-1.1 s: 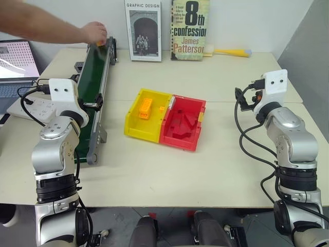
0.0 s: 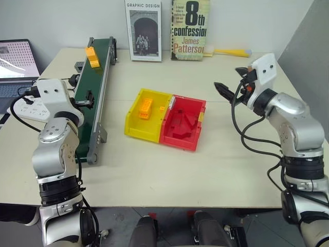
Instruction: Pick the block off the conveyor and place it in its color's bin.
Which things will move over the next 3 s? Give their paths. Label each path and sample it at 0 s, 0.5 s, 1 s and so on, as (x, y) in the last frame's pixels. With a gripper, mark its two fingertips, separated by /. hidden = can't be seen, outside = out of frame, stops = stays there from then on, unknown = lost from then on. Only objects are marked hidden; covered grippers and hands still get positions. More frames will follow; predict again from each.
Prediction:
yellow-orange toy block: (93, 57) (89, 68) (86, 81) (81, 95) (109, 91) (135, 94) (153, 121)
left gripper: (58, 91)/(90, 91) (59, 93)/(90, 93) (61, 95)/(92, 95) (68, 96)/(90, 96) (102, 87)/(119, 87) (133, 82)/(146, 85) (151, 94)/(164, 102)
right gripper: (214, 83)/(235, 69) (197, 93)/(211, 72) (188, 101)/(197, 76) (189, 101)/(199, 75) (197, 107)/(207, 81) (203, 114)/(214, 87) (206, 119)/(219, 92)

